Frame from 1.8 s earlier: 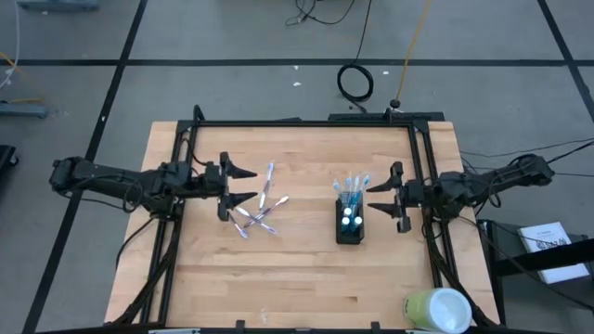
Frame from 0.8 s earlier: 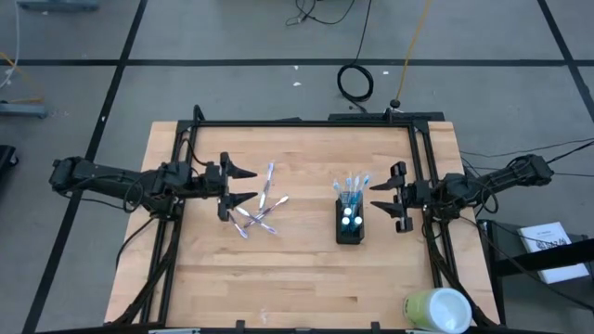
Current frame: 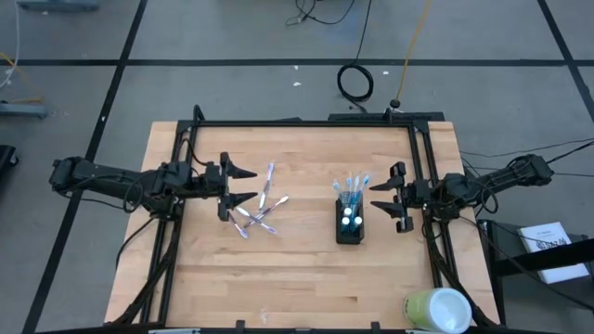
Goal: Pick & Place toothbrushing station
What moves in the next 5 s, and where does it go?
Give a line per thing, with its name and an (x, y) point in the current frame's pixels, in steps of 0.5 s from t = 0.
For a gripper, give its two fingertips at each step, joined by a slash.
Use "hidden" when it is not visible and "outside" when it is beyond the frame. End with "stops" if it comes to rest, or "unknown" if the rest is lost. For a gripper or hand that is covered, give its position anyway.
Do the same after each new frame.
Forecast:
purple and white toothbrush: (234, 221) (234, 221) (234, 221) (234, 221) (234, 221) hidden hidden hidden (274, 213) (285, 208) (294, 204)
robot's left gripper: (258, 175)/(258, 193) (258, 175)/(258, 193) (257, 172)/(257, 190) (248, 189)/(250, 205) (233, 213)/(233, 229) (238, 223)/(237, 238) (239, 231)/(239, 235) (250, 228)/(250, 228) (295, 214)/(295, 215) (311, 204)/(311, 205) (314, 207)/(314, 207)
robot's right gripper: (371, 201)/(370, 189) (369, 203)/(368, 191) (371, 201)/(370, 188) (371, 200)/(370, 188) (371, 200)/(370, 188) (371, 201)/(370, 189) (371, 201)/(370, 189) (371, 199)/(370, 187) (348, 204)/(349, 192) (324, 202)/(325, 189) (307, 210)/(308, 197)

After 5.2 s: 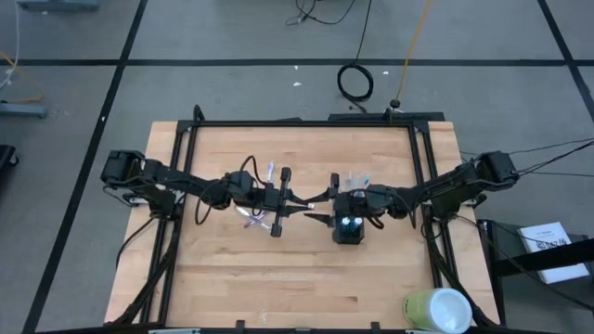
purple and white toothbrush: (294, 205) (306, 206) (327, 209) (352, 225) (364, 225) (368, 225) (365, 228) stops
robot's left gripper: (314, 207)/(314, 207) (315, 203)/(315, 204) (302, 200)/(302, 220) (293, 190)/(294, 210) (286, 182)/(288, 197) (286, 182)/(288, 196) (286, 182)/(288, 196) (285, 179)/(288, 193) (287, 188)/(288, 202) (274, 199)/(278, 211) (273, 201)/(278, 213)
robot's right gripper: (304, 212)/(304, 201) (305, 207)/(305, 206) (323, 211)/(323, 210) (344, 231)/(344, 230) (360, 224)/(360, 223) (364, 224)/(364, 222) (363, 226)/(362, 225) (363, 230)/(362, 223) (371, 224)/(369, 213) (382, 213)/(381, 201) (379, 216)/(378, 204)

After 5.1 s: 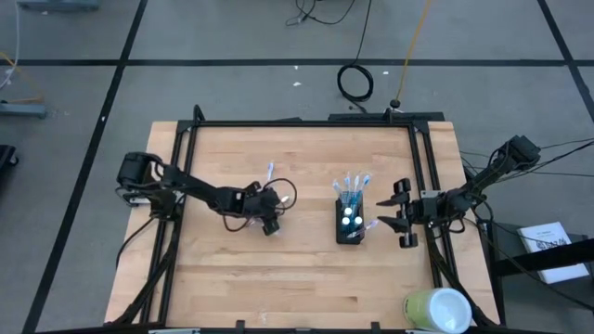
purple and white toothbrush: (266, 212) (266, 209) (278, 202) (287, 204) (301, 220) (312, 227) (313, 224) (313, 224) (317, 224) (323, 224) (356, 232)
purple and white toothbrush: (256, 220) (256, 220) (258, 228) (260, 234) stops
robot's left gripper: (273, 201)/(278, 213) (275, 206)/(275, 207) (295, 191)/(295, 192) (302, 204)/(302, 205) (317, 221)/(317, 222) (327, 231)/(327, 232) (325, 221)/(325, 222) (325, 222)/(325, 223) (326, 220)/(325, 222) (325, 223)/(322, 236) (308, 208)/(304, 228)
robot's right gripper: (378, 216)/(377, 204) (377, 218)/(375, 206) (372, 213)/(372, 202) (346, 220)/(348, 209) (321, 220)/(322, 208) (322, 227)/(322, 215) (328, 235)/(327, 220) (321, 230)/(320, 216) (320, 222)/(320, 218) (323, 218)/(323, 218) (353, 235)/(353, 234)

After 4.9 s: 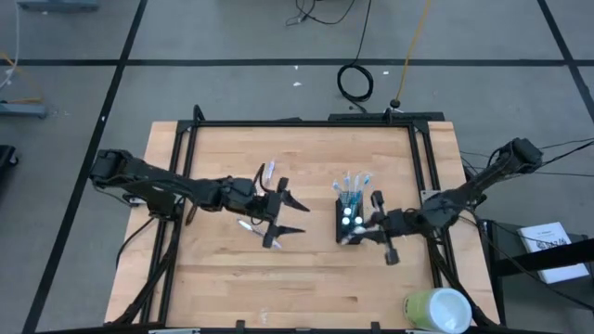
purple and white toothbrush: (267, 183) (267, 183) (267, 183) (267, 183) (267, 183) (267, 183) (267, 183) (267, 183) (267, 183) (275, 188) (306, 203)
robot's left gripper: (311, 211)/(306, 231) (307, 198)/(306, 216) (300, 192)/(301, 208) (299, 189)/(301, 205) (299, 189)/(301, 204) (299, 189)/(300, 205) (274, 187)/(280, 200) (259, 186)/(269, 194) (259, 190)/(264, 194) (265, 189)/(266, 189) (302, 207)/(302, 209)
robot's right gripper: (349, 231)/(349, 231) (359, 229)/(359, 229) (363, 220)/(363, 219) (362, 223)/(362, 222) (363, 224)/(363, 222) (367, 229)/(366, 217) (396, 209)/(396, 194) (393, 214)/(391, 200) (391, 215)/(390, 201) (385, 209)/(385, 196) (366, 209)/(368, 196)

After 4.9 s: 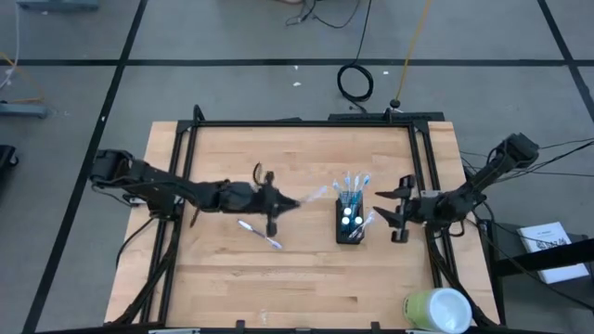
purple and white toothbrush: (304, 200) (311, 212) (323, 217) (325, 216) (331, 218) (348, 221) stops
robot's left gripper: (297, 201)/(298, 202) (309, 211)/(309, 213) (320, 218)/(320, 219) (320, 217)/(320, 219) (320, 215)/(320, 224) (308, 204)/(309, 223) (302, 192)/(306, 210) (303, 192)/(306, 209) (298, 189)/(301, 207) (258, 165)/(262, 183) (251, 162)/(257, 179)
robot's right gripper: (374, 206)/(376, 194) (335, 219)/(337, 204) (326, 222)/(325, 207) (326, 217)/(325, 213) (326, 215)/(326, 214) (344, 220)/(344, 219) (353, 220)/(353, 220) (353, 218)/(353, 218) (351, 218)/(351, 218) (341, 226)/(341, 225) (341, 224)/(341, 223)

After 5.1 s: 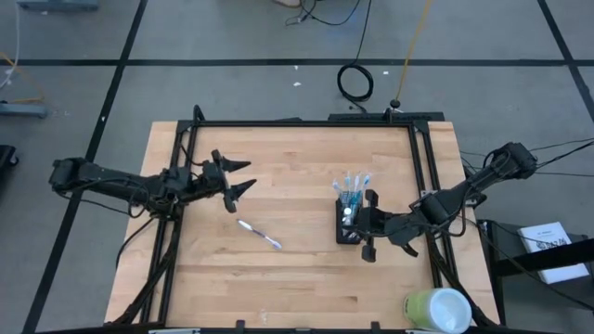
robot's right gripper: (340, 225)/(340, 224) (340, 224)/(340, 223) (339, 225)/(339, 225) (339, 226)/(339, 225) (341, 231)/(341, 231) (342, 231)/(342, 231) (344, 227)/(344, 226) (346, 224)/(346, 224) (345, 232)/(345, 229) (345, 235)/(346, 224) (352, 229)/(352, 219)

